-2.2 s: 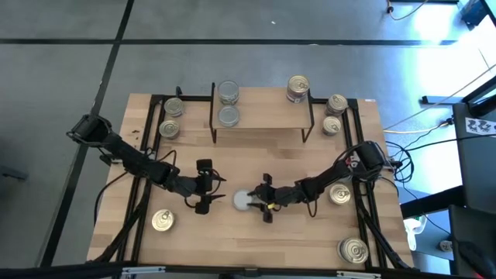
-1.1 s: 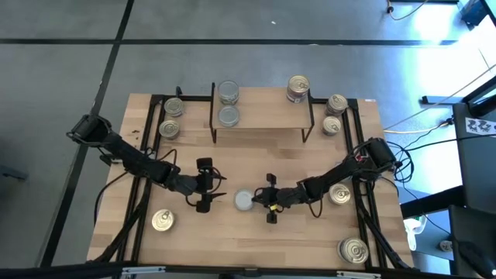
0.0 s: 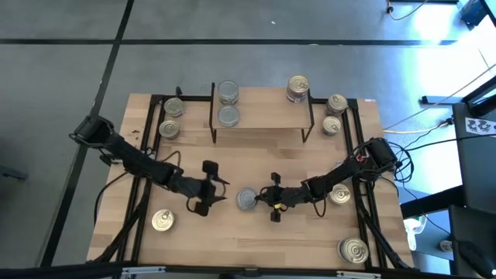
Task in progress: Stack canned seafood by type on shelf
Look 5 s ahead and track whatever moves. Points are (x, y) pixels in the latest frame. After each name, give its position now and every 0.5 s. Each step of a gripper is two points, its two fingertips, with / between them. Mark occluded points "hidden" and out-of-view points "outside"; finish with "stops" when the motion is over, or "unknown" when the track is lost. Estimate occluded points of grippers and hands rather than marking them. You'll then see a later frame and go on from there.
flat silver can: (247, 199) (247, 199) (248, 198) (247, 198) (243, 193) (234, 164) (229, 129) (228, 115) stops
robot's left gripper: (229, 184)/(227, 197) (242, 196)/(235, 204) (248, 194)/(242, 202) (247, 198)/(243, 203) (243, 190)/(241, 196) (233, 163)/(233, 170) (225, 123)/(228, 129) (221, 109)/(223, 116) (225, 109)/(227, 117) (226, 111)/(228, 119) (226, 110)/(229, 122)

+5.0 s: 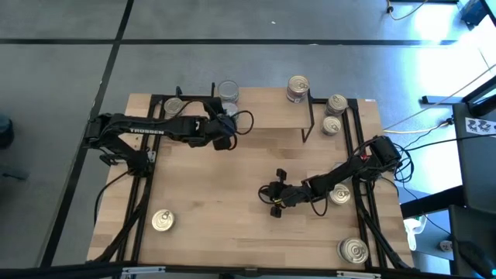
pull-tab can with pale label: (163, 220) (163, 220) (163, 220) (163, 220) (163, 220) (163, 220) hidden hidden hidden (224, 196) (239, 192)
robot's left gripper: (226, 110)/(229, 122) (225, 110)/(229, 123) (222, 108)/(227, 122) (227, 126)/(230, 141) (206, 172)/(207, 188) (174, 204)/(176, 216) (166, 220)/(166, 225) (179, 219)/(179, 222) (202, 209)/(202, 211) (226, 198)/(226, 200) (245, 195)/(245, 197)

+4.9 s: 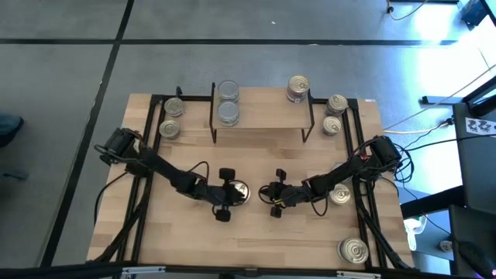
robot's left gripper: (243, 196)/(243, 198) (252, 193)/(252, 196) (229, 178)/(229, 189) (224, 186)/(224, 198) (229, 187)/(228, 199) (231, 190)/(230, 201) (234, 185)/(231, 200) (241, 188)/(233, 198) (244, 189)/(237, 198) (247, 188)/(240, 197) (247, 191)/(242, 198)
robot's right gripper: (260, 192)/(260, 191) (261, 193)/(261, 193) (257, 191)/(257, 191) (248, 192)/(248, 191) (250, 193)/(250, 192) stops

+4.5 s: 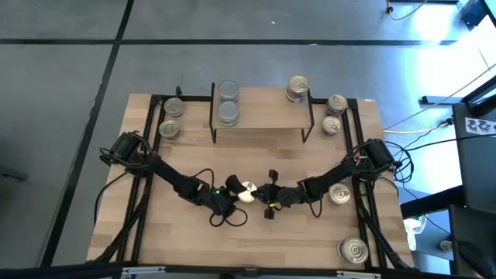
pull-tab can with pale label: (247, 192) (248, 192) (248, 192) (249, 191) (251, 190) (260, 179) (273, 149) (286, 128) (293, 120) stops
robot's left gripper: (247, 188)/(240, 197) (247, 191)/(242, 198) (248, 193)/(243, 200) (247, 194)/(244, 202) (249, 192)/(247, 200) (257, 181)/(256, 190) (270, 150)/(270, 159) (284, 128)/(283, 137) (293, 122)/(291, 131) (293, 117)/(292, 126) (292, 112)/(295, 127)
robot's right gripper: (253, 194)/(253, 193) (253, 194)/(253, 193) (252, 193)/(253, 193) (249, 192)/(249, 191) (263, 189)/(263, 189) (278, 194)/(278, 194) (278, 202)/(278, 202) stops

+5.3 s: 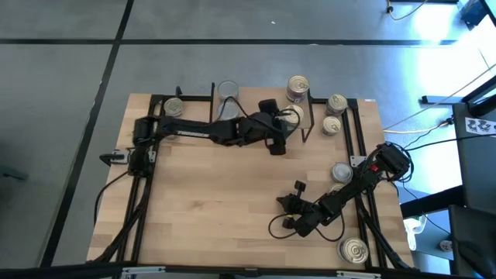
robot's left gripper: (290, 114)/(293, 129) (252, 140)/(255, 156) (228, 174)/(232, 190) (223, 180)/(226, 195) stops
robot's right gripper: (277, 199)/(277, 199) (277, 199)/(277, 199) (271, 193)/(271, 193) (272, 151)/(272, 150) (279, 123)/(279, 123) (286, 119)/(286, 118) (287, 139)/(287, 138) (322, 192)/(322, 191) (342, 194)/(342, 194) (336, 197)/(336, 196) (307, 210)/(307, 209)

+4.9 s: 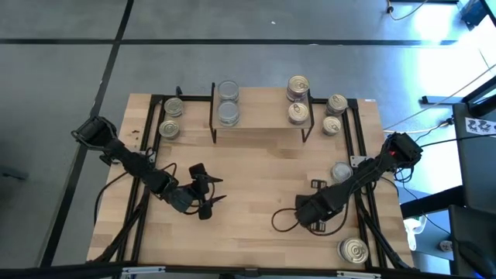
robot's left gripper: (223, 181)/(226, 196) (223, 181)/(226, 196) (223, 181)/(226, 196) (223, 181)/(226, 196) (225, 173)/(228, 188) (226, 167)/(231, 181) (229, 169)/(233, 183) (239, 174)/(242, 190) (252, 185)/(252, 200) (260, 191)/(256, 203) (265, 196)/(258, 205)
robot's right gripper: (312, 207)/(312, 207) (289, 204)/(289, 203) (272, 201)/(272, 200) (266, 197)/(266, 197) (272, 202)/(272, 201) (273, 200)/(273, 199) (272, 198)/(272, 198) (273, 198)/(273, 198) (277, 197)/(277, 196) stops

